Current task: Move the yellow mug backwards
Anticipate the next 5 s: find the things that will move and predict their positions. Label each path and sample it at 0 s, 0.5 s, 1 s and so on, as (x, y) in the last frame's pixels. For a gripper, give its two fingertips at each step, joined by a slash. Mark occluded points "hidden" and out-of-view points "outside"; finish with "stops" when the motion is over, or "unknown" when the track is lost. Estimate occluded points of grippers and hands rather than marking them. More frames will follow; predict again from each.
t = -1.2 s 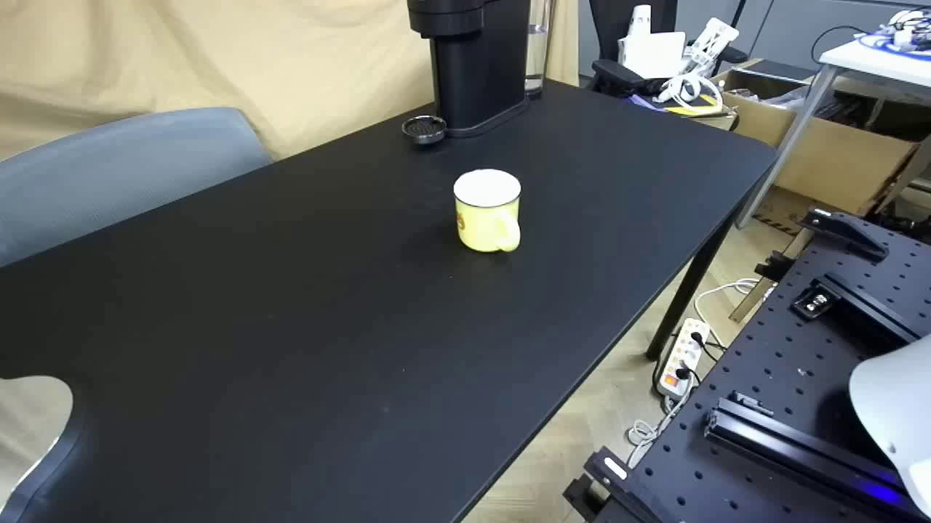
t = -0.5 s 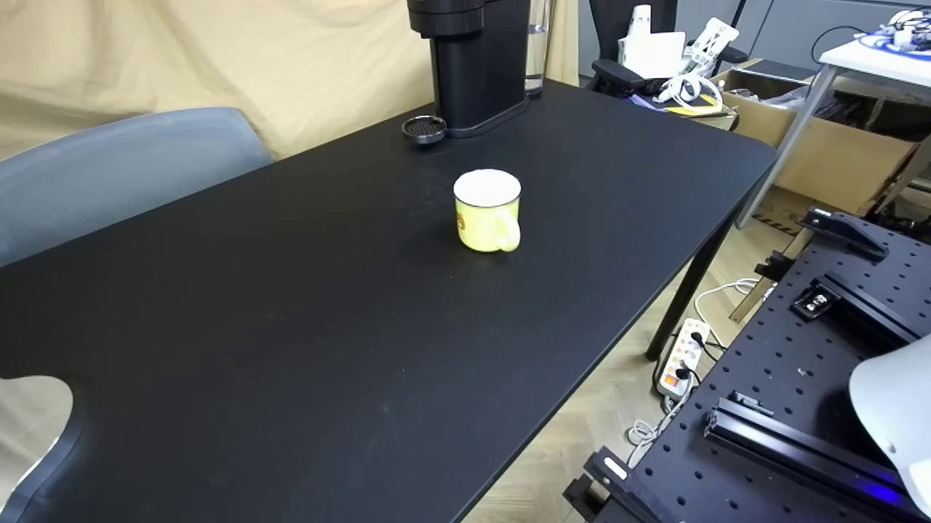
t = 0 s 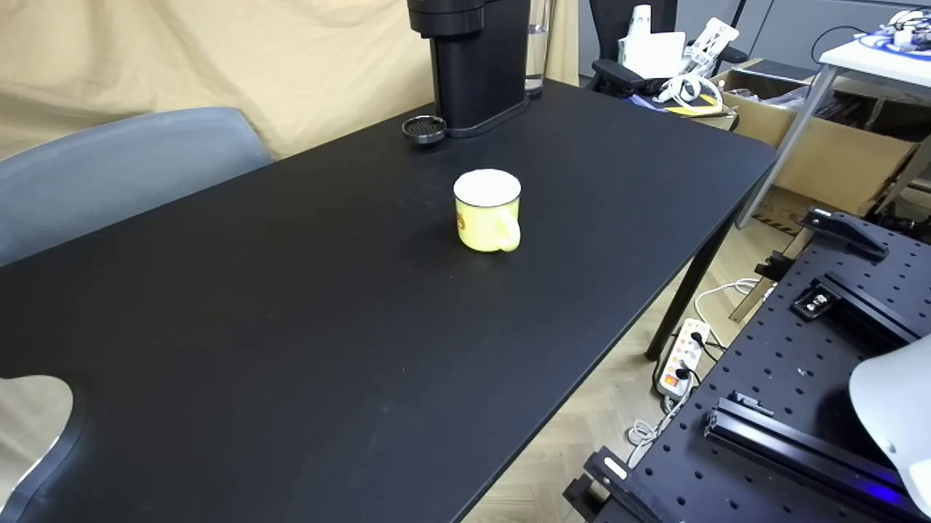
yellow mug: (487, 211) (487, 211) (487, 211) (487, 211) (487, 211) (487, 211) (487, 211) (486, 209) (481, 196) (467, 168) (451, 177)
gripper: outside outside (511, 65)/(443, 81) (509, 69)/(443, 87) (509, 139)/(455, 164) (503, 181)/(455, 206) (478, 201)/(447, 218) (462, 205)/(455, 210) (461, 202)/(456, 205) (446, 153)/(441, 156) (422, 147)/(417, 149)

